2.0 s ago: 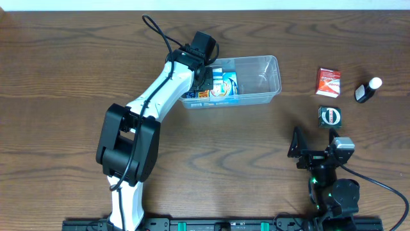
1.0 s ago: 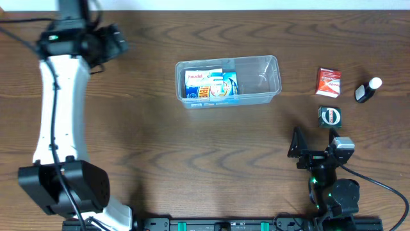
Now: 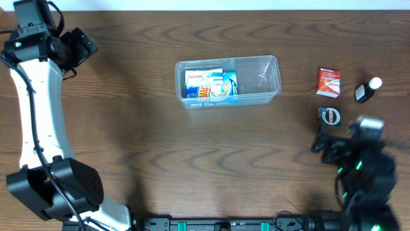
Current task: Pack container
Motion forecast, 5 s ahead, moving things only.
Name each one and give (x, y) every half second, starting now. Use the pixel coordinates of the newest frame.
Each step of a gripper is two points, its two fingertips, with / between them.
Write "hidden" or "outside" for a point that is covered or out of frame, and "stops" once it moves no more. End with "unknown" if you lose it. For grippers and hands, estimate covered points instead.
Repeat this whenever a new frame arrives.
robot's right gripper: (323, 120)/(361, 128) (327, 104)/(360, 113) (329, 107)/(362, 114) (320, 111)/(351, 113) (316, 114)/(339, 115) (318, 114)/(336, 115) (310, 87)/(329, 87) (248, 48)/(267, 45) (211, 67)/(228, 63) (218, 80)/(235, 78) (222, 85)/(239, 83)

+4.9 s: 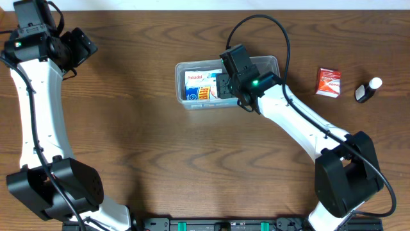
clear plastic container: (228, 82) (228, 86) (228, 86) (228, 86) (229, 89) stops
small dark green box: hidden hidden hidden hidden hidden (227, 95) (222, 96) (216, 98) (212, 101) stops
white Panadol box: (204, 79) (204, 84) (204, 84) (204, 84) (204, 87) stops
blue fever patch box: (211, 88) (212, 92) (212, 92) (212, 92) (213, 95) stops
robot's right gripper: (220, 84)/(237, 82) (223, 82)/(241, 81) (216, 80)/(233, 79) (213, 85)/(230, 84) (216, 70)/(234, 68) (214, 91)/(231, 88) (208, 93)/(225, 89) (203, 96)/(221, 91) (201, 97)/(222, 92) (221, 87)/(242, 83) (295, 58)/(320, 61)

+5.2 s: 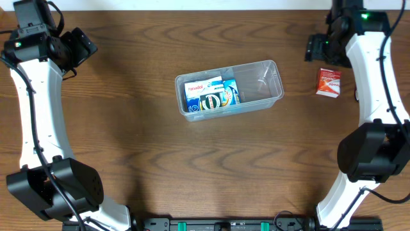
red medicine box: (328, 82) (328, 82) (328, 82) (328, 82) (328, 82) (328, 73) (304, 63) (262, 69) (255, 85) (255, 88) (253, 89)
robot's right gripper: (311, 57)/(338, 62) (319, 66)/(345, 72) (321, 75)/(346, 81) (319, 78)/(343, 83) (316, 79)/(336, 83) (318, 79)/(335, 83) (296, 39)/(317, 39) (240, 68)/(260, 63) (239, 80)/(258, 74) (242, 83)/(263, 78) (242, 82)/(264, 77)

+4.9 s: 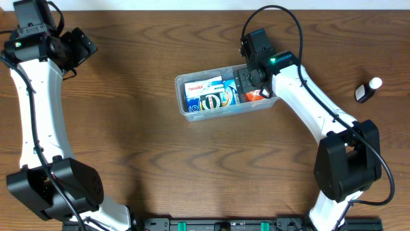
robot's right gripper: (240, 83)/(264, 77) (257, 78)/(257, 78) (268, 77)/(268, 77) (267, 85)/(267, 85) (266, 85)/(266, 85) (265, 86)/(265, 86) (261, 87)/(261, 87) (266, 74)/(266, 74) (371, 52)/(394, 58) (378, 73)/(409, 82) (360, 83)/(385, 89)

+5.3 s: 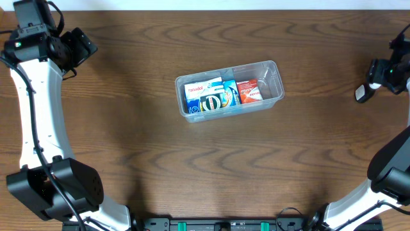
dark bottle with white cap: (367, 90) (367, 90) (367, 90) (367, 90) (367, 90) (367, 90) (355, 84) (326, 66) (297, 49) (273, 55) (269, 65)
robot's right gripper: (369, 73)/(393, 78) (366, 77)/(389, 82) (365, 79)/(385, 82) (365, 81)/(381, 84) (365, 82)/(379, 84) (366, 83)/(378, 85) (367, 82)/(375, 83) (357, 56)/(364, 57) (291, 39)/(298, 37) (269, 45)/(275, 43) (265, 54)/(271, 52)

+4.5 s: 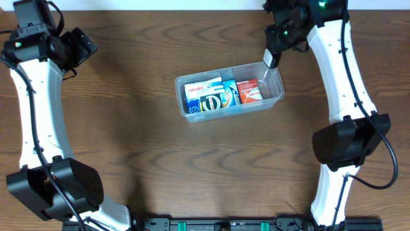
dark bottle with white cap: (273, 55) (269, 65) (266, 74) (265, 81) (265, 86) (266, 88) (267, 87) stops
robot's right gripper: (269, 45)/(275, 43) (265, 54)/(271, 52) (262, 63)/(268, 61) (259, 70)/(264, 68) (258, 75)/(266, 73) (257, 72)/(271, 68) (258, 65)/(260, 64) (211, 114)/(211, 114) (189, 135)/(189, 135) (187, 127)/(187, 127) (188, 109)/(188, 109)

